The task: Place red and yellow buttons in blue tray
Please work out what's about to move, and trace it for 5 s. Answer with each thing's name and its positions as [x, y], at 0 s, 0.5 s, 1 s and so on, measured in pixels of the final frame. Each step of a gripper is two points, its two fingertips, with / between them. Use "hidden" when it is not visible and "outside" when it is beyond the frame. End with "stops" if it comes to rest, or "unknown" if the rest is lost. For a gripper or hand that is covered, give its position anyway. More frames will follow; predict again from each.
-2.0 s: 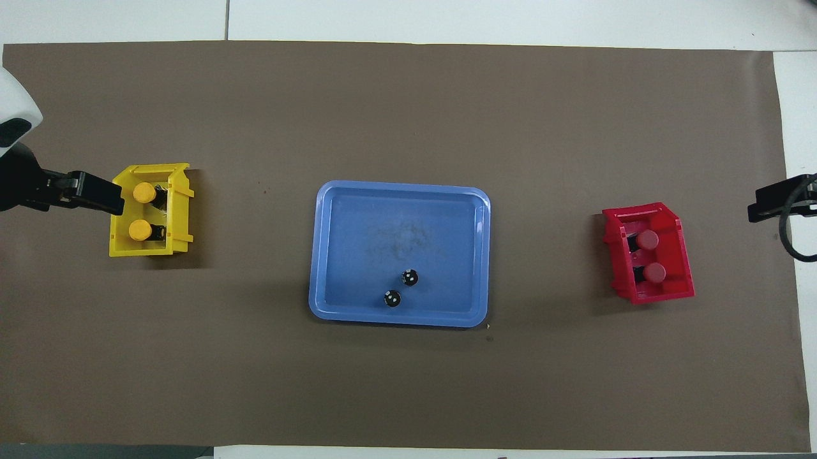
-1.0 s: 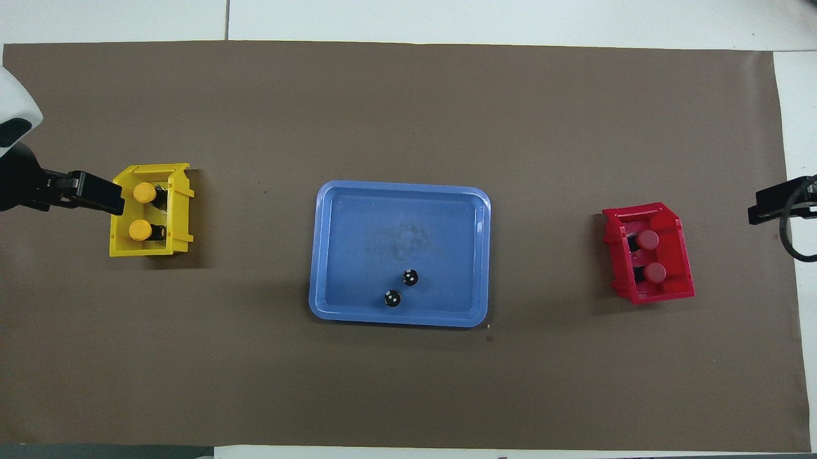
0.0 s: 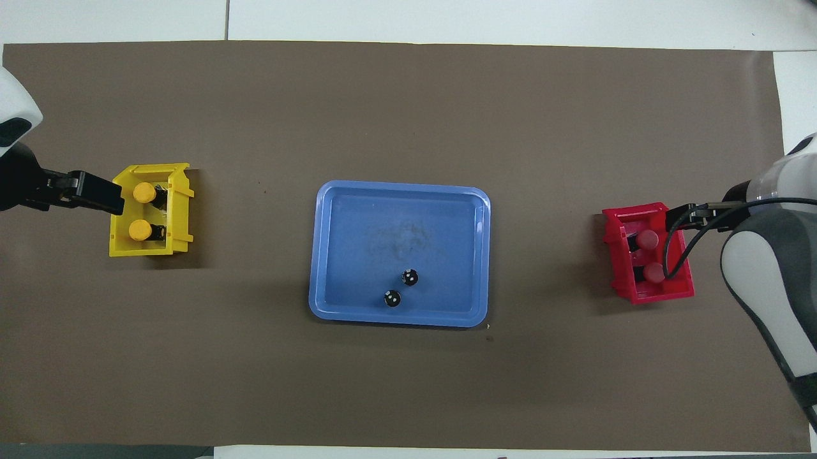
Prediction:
red button: [645, 240] [645, 240] [645, 240] [645, 240] [645, 240] [645, 239] [633, 232] [530, 205] [476, 191] hidden hidden
robot's left gripper: [114, 206]/[44, 203] [114, 206]/[44, 203] [114, 206]/[44, 203] [114, 206]/[44, 203] [114, 206]/[44, 203] [114, 206]/[44, 203] [114, 206]/[44, 203] [114, 206]/[44, 203] [114, 224]/[44, 221] [119, 214]/[58, 216] [142, 203]/[103, 205]
robot's right gripper: [719, 224]/[670, 225] [686, 228]/[650, 230] [669, 231]/[637, 233] [662, 234]/[633, 237] [661, 236]/[633, 240] [655, 239]/[635, 242] [667, 227]/[645, 230] [582, 183]/[557, 185] [439, 206]/[417, 204] [416, 217]/[395, 215] [428, 222]/[396, 219]

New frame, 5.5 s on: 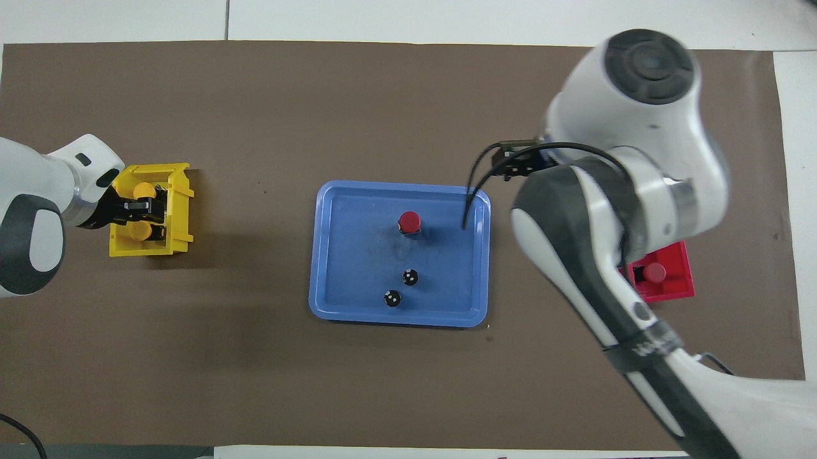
red button: [651, 273] hidden [651, 273] [651, 273] [651, 273] [651, 273] [655, 260] [627, 234] [563, 216] [507, 208] hidden
yellow button: [146, 231] [146, 231] [146, 231] [146, 231] [139, 234] [181, 209] [294, 213] [369, 227] stops
robot's left gripper: [157, 216]/[122, 218] [158, 219]/[123, 222] [156, 221]/[121, 224] [152, 222]/[117, 224] [148, 227]/[127, 228] [141, 197]/[113, 199] [323, 201]/[302, 205] [376, 220]/[356, 224] [378, 220]/[355, 226] [345, 223]/[296, 230] [157, 204]/[98, 200]
robot's right gripper: [545, 176]/[489, 176] [673, 226]/[625, 236] [670, 258]/[632, 268] [676, 262]/[641, 271] [671, 265]/[638, 275] [665, 270]/[646, 275] [678, 258]/[658, 264] [649, 229]/[626, 232] [579, 218]/[555, 219] [523, 211]/[499, 210] [478, 219]/[456, 218]

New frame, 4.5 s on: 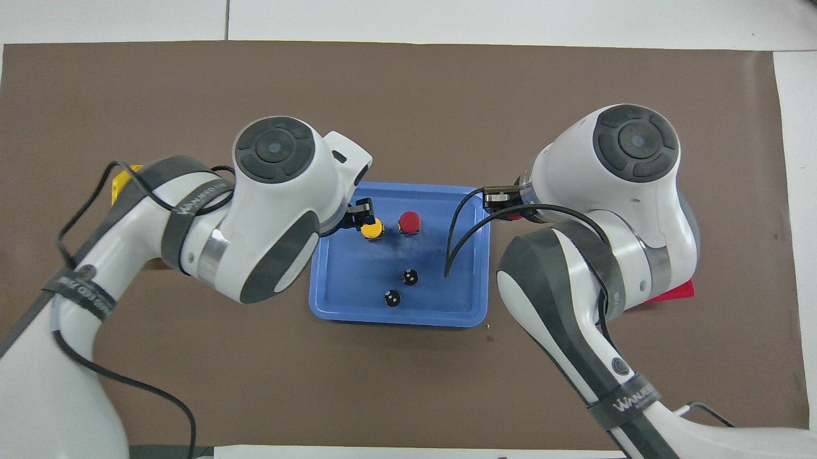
red button: [506, 208] hidden hidden [456, 219] stops
yellow button: hidden [149, 194] [149, 194] [149, 194] [149, 194] [144, 192] [128, 188] [251, 208] [323, 224] [337, 231] [338, 232]
robot's left gripper: [340, 223]/[290, 229] [151, 205]/[92, 200] [139, 192]/[97, 191] [153, 181]/[118, 180] [158, 183]/[124, 183] [159, 189]/[128, 189] [133, 185]/[111, 186] [266, 191]/[244, 195] [329, 219]/[308, 223] [343, 221]/[322, 226] [348, 222]/[315, 229]
robot's right gripper: [521, 211]/[498, 210] [477, 219]/[456, 218] [471, 221]/[451, 221] [492, 207]/[444, 206] [600, 181]/[539, 172] [762, 202]/[691, 193] outside/[796, 207] outside/[786, 217] stops

